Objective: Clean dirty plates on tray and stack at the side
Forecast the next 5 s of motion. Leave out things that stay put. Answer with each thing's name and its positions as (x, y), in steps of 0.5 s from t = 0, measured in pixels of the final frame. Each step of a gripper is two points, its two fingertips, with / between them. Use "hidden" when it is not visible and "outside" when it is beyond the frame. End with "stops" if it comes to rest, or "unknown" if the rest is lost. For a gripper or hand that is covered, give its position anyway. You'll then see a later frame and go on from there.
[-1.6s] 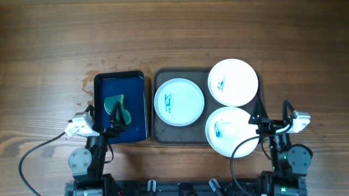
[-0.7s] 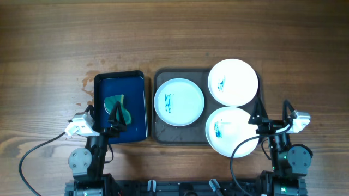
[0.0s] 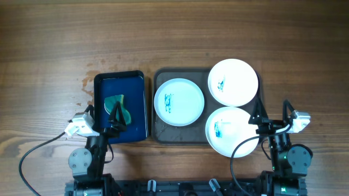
robot's left gripper: (93, 106)/(117, 103) (93, 106)/(117, 103) (93, 106)/(117, 103) (92, 106)/(116, 103) (92, 106)/(116, 103) (91, 108)/(117, 105) (87, 108)/(116, 106) (86, 100)/(115, 98) (95, 108)/(121, 102) (96, 109)/(121, 101) (91, 110)/(117, 98)
robot's right gripper: (258, 99)/(284, 101) (258, 99)/(284, 101) (258, 99)/(284, 101) (258, 99)/(284, 101) (258, 99)/(284, 101) (258, 99)/(284, 101) (258, 99)/(284, 101) (258, 99)/(284, 101) (247, 103)/(268, 104) (218, 78)/(242, 78) (185, 99)/(210, 89)

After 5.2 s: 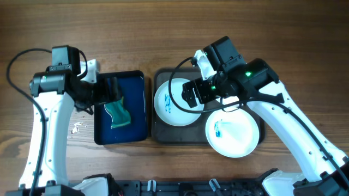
green sponge: (117, 111) (117, 111) (117, 111) (117, 111) (118, 111) (121, 108) (115, 106) (118, 105) (123, 105) (130, 101) (153, 92)
robot's left gripper: (96, 101)/(122, 94) (109, 91)/(132, 87) (109, 102)/(127, 97) (106, 114)/(125, 109) (118, 117)/(130, 112) (128, 106)/(128, 106) (112, 101)/(112, 101) (109, 100)/(109, 100) (121, 100)/(121, 100) (127, 100)/(127, 100) (154, 89)/(154, 89)
robot's right gripper: (183, 97)/(209, 87) (183, 95)/(208, 86) (184, 95)/(209, 86) (183, 98)/(208, 91) (183, 99)/(208, 93) (183, 99)/(208, 92) (182, 98)/(207, 91) (181, 96)/(207, 90) (191, 102)/(209, 102) (201, 101)/(202, 101) (200, 102)/(201, 102)

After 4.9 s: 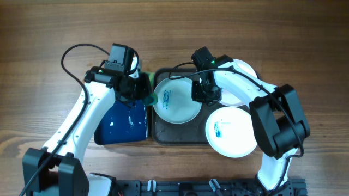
green sponge: (148, 89) (172, 101) (179, 102) (171, 101) (165, 102) (170, 104) (179, 104) (170, 100) (179, 105) (176, 98) (169, 103)
robot's left gripper: (149, 93)/(149, 93) (175, 105)/(175, 105) (181, 108)/(181, 108) (174, 110)/(174, 110) (187, 113)/(187, 113) (166, 109)/(166, 109) (190, 105)/(190, 105) (168, 101)/(168, 101) (184, 111)/(184, 111) (181, 99)/(181, 99) (171, 112)/(171, 112)

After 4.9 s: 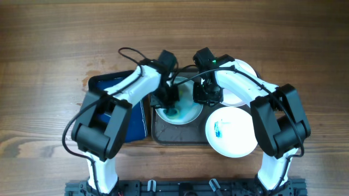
green sponge: (173, 104) (152, 98) (119, 96) (120, 94) (110, 91) (94, 90) (71, 94) (51, 100) stops
white plate with blue marks: (178, 100) (178, 101) (181, 90) (187, 87) (182, 89) (166, 93) (138, 96) (116, 91) (107, 85) (106, 80) (115, 74)
robot's left gripper: (173, 108)/(174, 108) (153, 95)/(153, 95) (118, 92)/(119, 92) (119, 89)/(119, 89) (119, 89)/(119, 89) (79, 87)/(79, 87) (72, 87)/(72, 87) (46, 97)/(46, 97) stops
robot's right gripper: (202, 105)/(203, 105) (201, 104)/(202, 104) (205, 86)/(205, 86) (212, 78)/(212, 77) (209, 76)/(210, 76) (194, 78)/(194, 78) (152, 78)/(152, 78) (137, 77)/(138, 77) (117, 70)/(117, 70) (105, 74)/(105, 73) (109, 78)/(109, 78)

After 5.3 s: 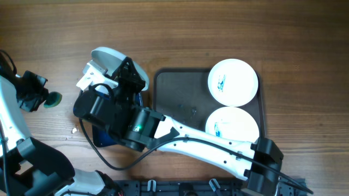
green sponge: (52, 99) (52, 99) (80, 89) (109, 83) (117, 89) (116, 101) (117, 107) (117, 108) (118, 111) (119, 116) (119, 120)
white plate with blue marks: (120, 70) (121, 94) (187, 65) (267, 63) (292, 80) (292, 82) stops
white plate with blue marks: (233, 82) (233, 82) (233, 82) (233, 82) (233, 82) (233, 82) (233, 82) (233, 82) (221, 87) (202, 95) (187, 101)
robot's left gripper: (48, 95)/(48, 95) (49, 95)/(49, 95) (72, 83)/(72, 83) (116, 77)/(116, 77) (116, 78)/(116, 78) (114, 81)/(114, 81) (118, 107)/(118, 107) (119, 105)/(119, 104) (119, 105)/(119, 105) (119, 103)/(119, 103) (122, 116)/(122, 116)
robot's right gripper: (127, 59)/(127, 59) (132, 72)/(132, 71) (191, 55)/(191, 55) (308, 75)/(308, 75) (304, 101)/(307, 107) (303, 66)/(317, 79) (257, 78)/(272, 86) (249, 81)/(260, 87) (249, 87)/(249, 88) (218, 95)/(218, 95) (207, 102)/(207, 102)

